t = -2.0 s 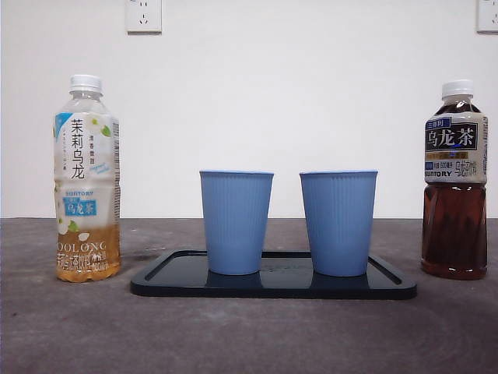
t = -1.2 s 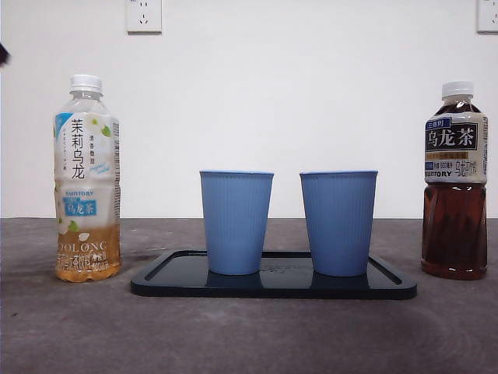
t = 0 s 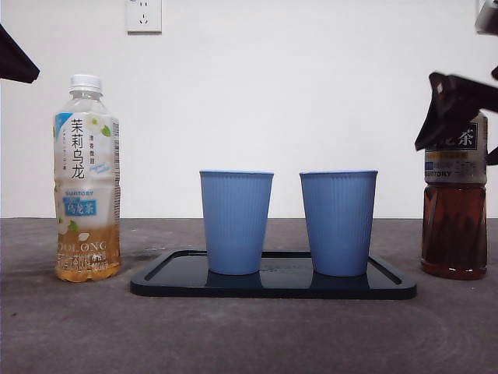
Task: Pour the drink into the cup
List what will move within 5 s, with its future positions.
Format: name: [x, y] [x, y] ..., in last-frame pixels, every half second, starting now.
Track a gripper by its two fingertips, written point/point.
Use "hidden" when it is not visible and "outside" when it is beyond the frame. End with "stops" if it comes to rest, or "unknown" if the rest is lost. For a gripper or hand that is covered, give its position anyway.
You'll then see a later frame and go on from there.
dark oolong tea bottle: [455, 181] [456, 181] [466, 168] [452, 131] [450, 133] [443, 133] [438, 144] [456, 107] [451, 163] [449, 180] [446, 181]
left gripper: [38, 73]/[32, 81] [38, 73]/[32, 81] [39, 73]/[33, 81] [41, 73]/[35, 81] [47, 71]/[41, 79] [49, 70]/[43, 79] [49, 70]/[43, 79] [48, 72]/[42, 81] [45, 78]/[39, 87] stops
right gripper: [416, 148]/[486, 161] [416, 170]/[467, 175] [433, 167]/[479, 164] [434, 153]/[468, 133] [444, 167]/[447, 145] [442, 168]/[431, 148] [423, 176]/[439, 144] [416, 106]/[466, 95] [414, 153]/[464, 157] [413, 170]/[463, 173] [407, 166]/[472, 171]

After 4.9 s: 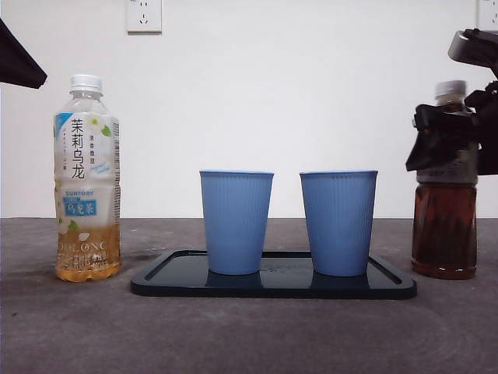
white-labelled jasmine tea bottle: [87, 180] [87, 180] [87, 180] [87, 180] [87, 179] [90, 143] [101, 132] [106, 136] [109, 128] [113, 123] [100, 109]
left gripper: [45, 78]/[39, 87] [54, 74]/[32, 93] [78, 112]/[21, 141] [119, 159]/[53, 181] [124, 171]/[76, 183] [130, 149]/[87, 136] [131, 154]/[113, 130] [125, 165]/[131, 150] [124, 161]/[134, 151] [124, 157]/[129, 141] [129, 130]/[104, 101]
right gripper: [407, 168]/[472, 173] [411, 149]/[475, 156] outside outside outside outside outside outside outside outside outside

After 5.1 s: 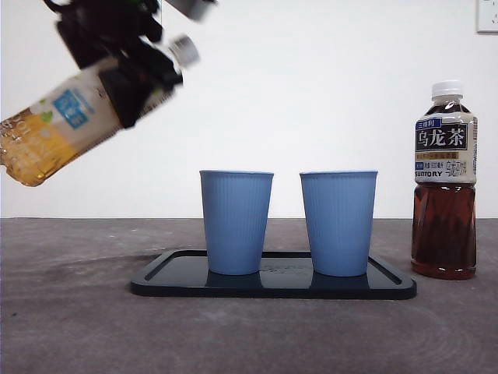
white-labelled jasmine tea bottle: [98, 108] [78, 75] [90, 159] [91, 179] stops
left gripper: [129, 127]/[101, 96] [118, 67]/[59, 57] [121, 158]/[75, 157] [122, 171]/[73, 173] [131, 163]/[64, 167] [117, 120]/[41, 128] [72, 26]/[7, 34] outside outside outside outside

